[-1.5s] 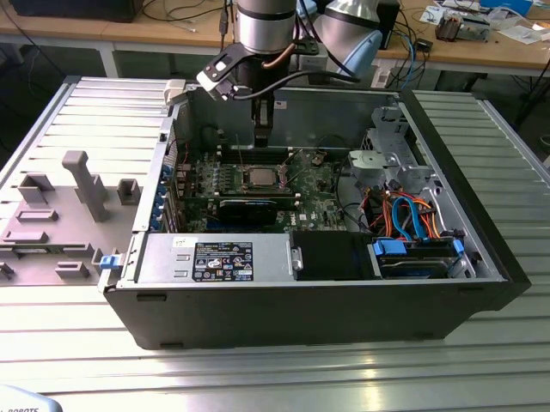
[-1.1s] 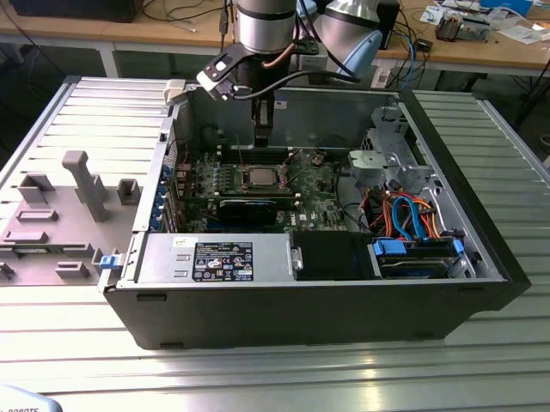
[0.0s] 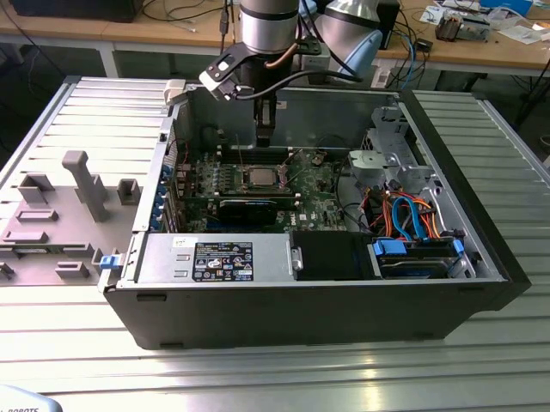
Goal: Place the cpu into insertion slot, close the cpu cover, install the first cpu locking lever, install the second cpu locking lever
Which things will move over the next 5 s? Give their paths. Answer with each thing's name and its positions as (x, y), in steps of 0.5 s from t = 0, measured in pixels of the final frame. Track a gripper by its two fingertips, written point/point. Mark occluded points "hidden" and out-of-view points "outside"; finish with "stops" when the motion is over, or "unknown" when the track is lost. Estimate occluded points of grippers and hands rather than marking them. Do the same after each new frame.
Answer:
gripper: (263, 147)/(263, 147) (264, 147)/(264, 147) (265, 147)/(265, 147) (266, 147)/(266, 147) (266, 147)/(266, 147) (267, 147)/(267, 147) (268, 147)/(268, 147) (270, 147)/(270, 147) stops

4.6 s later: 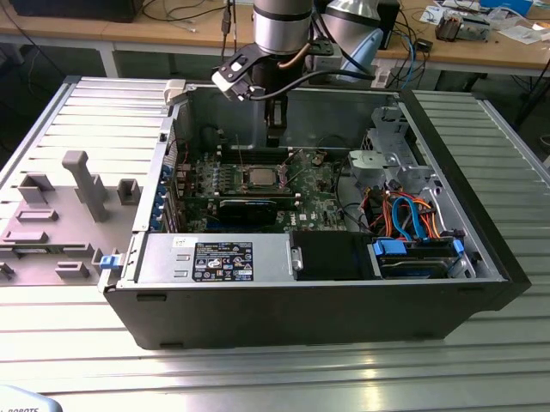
gripper: (273, 147)/(273, 147) (274, 147)/(274, 147) (275, 147)/(275, 147) (276, 147)/(276, 147) (276, 147)/(276, 147) (277, 147)/(277, 147) (279, 147)/(279, 147) (283, 147)/(283, 147) (285, 147)/(285, 147) (288, 147)/(288, 147) (289, 147)/(289, 147)

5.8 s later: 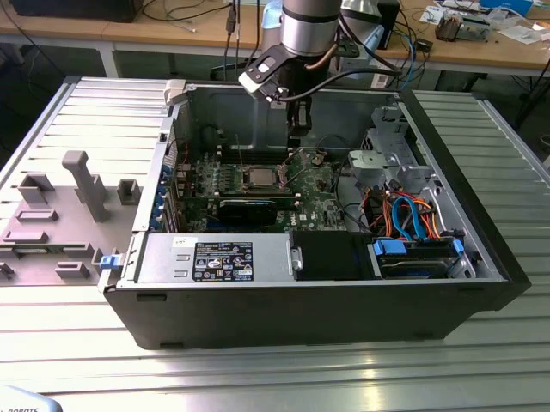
gripper: (293, 147)/(293, 147) (295, 147)/(295, 147) (298, 147)/(298, 147) (301, 147)/(301, 147) (302, 147)/(302, 147) (302, 147)/(302, 147) (302, 147)/(302, 147) (306, 147)/(306, 147) (309, 147)/(309, 147) (312, 148)/(312, 147) (314, 150)/(314, 149)

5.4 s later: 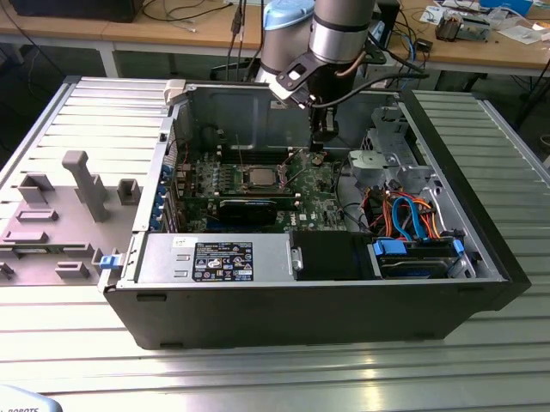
gripper: (315, 151)/(315, 151) (315, 152)/(315, 151) (315, 152)/(315, 152) (314, 156)/(314, 155) (313, 160)/(313, 160) (313, 161)/(312, 161) (310, 161)/(310, 160) (308, 160)/(307, 160) stops

